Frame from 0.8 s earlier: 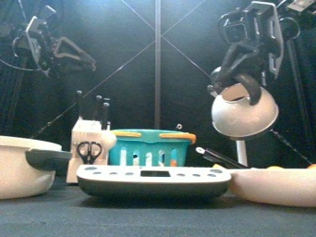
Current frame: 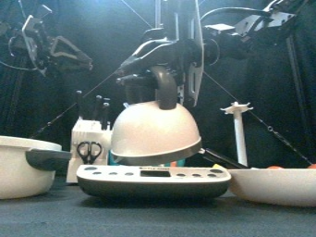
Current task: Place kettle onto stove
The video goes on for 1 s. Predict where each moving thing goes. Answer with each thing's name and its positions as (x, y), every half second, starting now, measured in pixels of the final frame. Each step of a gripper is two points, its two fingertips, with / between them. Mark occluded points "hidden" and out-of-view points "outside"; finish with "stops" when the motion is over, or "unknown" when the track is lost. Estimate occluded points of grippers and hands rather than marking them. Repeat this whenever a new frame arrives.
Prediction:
white toy kettle with gray handle: (156, 127) (152, 136) (165, 126)
right gripper: (117, 73)/(118, 81) (150, 89)/(156, 97) (155, 69)/(163, 88)

